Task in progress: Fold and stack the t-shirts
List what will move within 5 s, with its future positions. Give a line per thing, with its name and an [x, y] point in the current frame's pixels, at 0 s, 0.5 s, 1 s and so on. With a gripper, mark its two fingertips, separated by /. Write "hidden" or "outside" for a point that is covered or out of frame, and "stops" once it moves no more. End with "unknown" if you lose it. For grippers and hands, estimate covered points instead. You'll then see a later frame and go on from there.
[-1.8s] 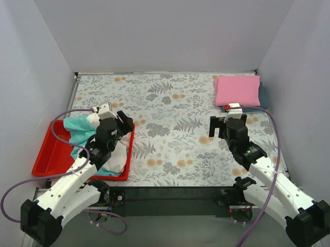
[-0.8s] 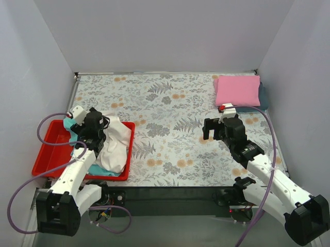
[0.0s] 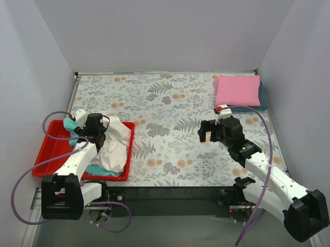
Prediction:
teal t-shirt: [91, 146] [91, 146] [90, 146] [90, 145] [90, 145] [100, 141] [126, 131] [152, 121] [162, 119] [161, 121] [161, 124]
white t-shirt: [111, 144] [111, 144] [110, 143] [110, 143] [109, 144] [110, 144] [113, 144] [116, 144] [117, 143] stops
robot's left gripper: [94, 134]/[96, 126] [94, 135]/[95, 132] [91, 130]/[91, 130] [89, 121]/[89, 121] [87, 127]/[88, 123] [89, 102]/[89, 102] [148, 69]/[148, 69] [186, 71]/[186, 71] [183, 100]/[191, 93] [142, 106]/[151, 95] [131, 119]/[141, 107]
robot's right gripper: [199, 130]/[216, 127] [199, 130]/[215, 127] [199, 130]/[215, 127] [199, 130]/[215, 127] [198, 131]/[215, 128] [198, 132]/[214, 128] [201, 129]/[217, 126] [210, 125]/[228, 125] [209, 126]/[226, 125] [174, 133]/[186, 126] [158, 135]/[170, 127]

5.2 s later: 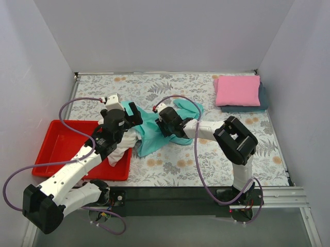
teal t-shirt: [161, 126] [179, 126] [185, 127] [185, 130] [185, 132] [186, 133] [188, 134] [188, 135] [187, 136] [187, 139] [188, 139]
white t-shirt: [119, 141] [119, 137] [118, 135] stops
robot's left gripper: [129, 119]/[139, 107] [131, 121]/[142, 110] [139, 132]/[151, 124] [137, 132]/[139, 131] [109, 132]/[109, 132] [99, 139]/[105, 121] [161, 129]/[173, 120] [164, 141]/[173, 134] [162, 141]/[169, 135] [158, 130]/[165, 125] [164, 132]/[170, 128]
robot's right gripper: [164, 131]/[166, 129] [193, 121]/[193, 121] [194, 123]/[194, 123] [193, 125]/[193, 125] [192, 126]/[192, 126] [192, 127]/[192, 127] [196, 123]/[196, 123] [197, 125]/[197, 125] [198, 130]/[198, 130] [195, 145]/[195, 145] [194, 145]/[194, 145]

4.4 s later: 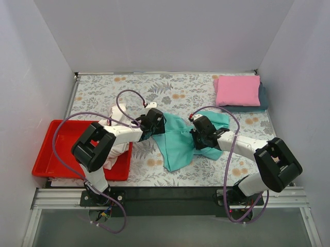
teal t-shirt: [187, 139] [188, 139] [188, 139] [187, 138] [186, 138] [178, 133] [171, 128] [167, 126] [168, 123] [170, 116] [162, 122]
robot's left gripper: [157, 131]/[163, 125] [166, 131]/[171, 127] [163, 130]/[169, 126] [165, 135]/[171, 132] [169, 132]/[169, 132] [150, 118]/[150, 118] [130, 108]/[130, 108] [129, 111]/[129, 111] [127, 111]/[127, 111] [122, 100]/[122, 100] [113, 98]/[113, 98]
robot's right gripper: [195, 145]/[195, 145] [194, 145]/[194, 145] [193, 144]/[193, 144] [192, 144]/[192, 144] [192, 144]/[192, 144] [191, 140]/[202, 137] [203, 131]/[217, 129] [196, 109]/[208, 108] [199, 116]/[199, 116] [217, 99]/[217, 99] [203, 121]/[203, 121]

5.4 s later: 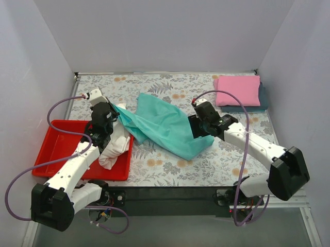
teal t-shirt: [166, 127] [166, 127] [170, 118] [175, 110] [180, 108] [186, 116] [188, 108] [186, 78] [173, 89] [172, 115] [178, 124]
robot's left gripper: [114, 103]/[114, 103] [115, 103]/[115, 103] [115, 103]/[115, 103] [117, 100]/[117, 100] [120, 66]/[120, 66] [111, 57]/[111, 57] [133, 55]/[133, 55] [147, 43]/[147, 43] [134, 24]/[134, 24] [137, 126]/[137, 126] [152, 136]/[152, 135]
robot's right gripper: [195, 132]/[204, 130] [195, 142]/[204, 139] [199, 139]/[199, 139] [215, 115]/[215, 115] [242, 64]/[242, 64] [292, 57]/[292, 57] [245, 64]/[245, 64] [234, 48]/[234, 48] [244, 36]/[244, 36] [221, 122]/[221, 122] [222, 128]/[222, 128]

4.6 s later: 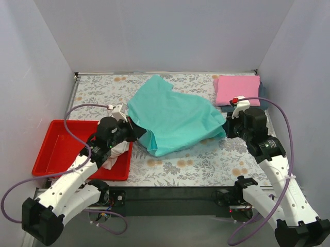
teal t-shirt: [173, 117] [179, 125] [180, 127] [180, 127] [178, 124] stops
robot's left gripper: [148, 129]/[148, 129] [153, 137]/[160, 129] [169, 120]/[179, 112] [163, 121]/[173, 112] [156, 122]/[165, 112] [155, 122]/[164, 112] [165, 119]/[176, 112] [162, 142]/[174, 137] [164, 141]/[172, 138] [168, 139]/[168, 139] [154, 121]/[154, 121]
robot's right gripper: [223, 125]/[223, 125] [203, 143]/[212, 137] [202, 131]/[214, 129] [205, 120]/[216, 119] [196, 109]/[206, 108] [196, 109]/[205, 108] [205, 109]/[216, 108] [208, 120]/[220, 119] [208, 120]/[219, 119] [209, 123]/[221, 122] [209, 127]/[221, 126]

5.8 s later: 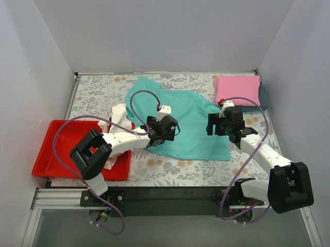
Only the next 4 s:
robot's left gripper: [158, 135]/[170, 129] [160, 138]/[168, 134] [163, 138]/[165, 138] [161, 125]/[161, 125] [158, 119]/[158, 119] [158, 120]/[158, 120] [159, 130]/[159, 130] [167, 135]/[167, 135] [165, 122]/[165, 122]
robot's right gripper: [208, 128]/[220, 127] [211, 134]/[222, 134] [214, 141]/[225, 143] [216, 150]/[229, 153] [217, 156]/[229, 159] [223, 158]/[223, 158] [233, 142]/[233, 142] [240, 147]/[240, 147] [231, 142]/[231, 142]

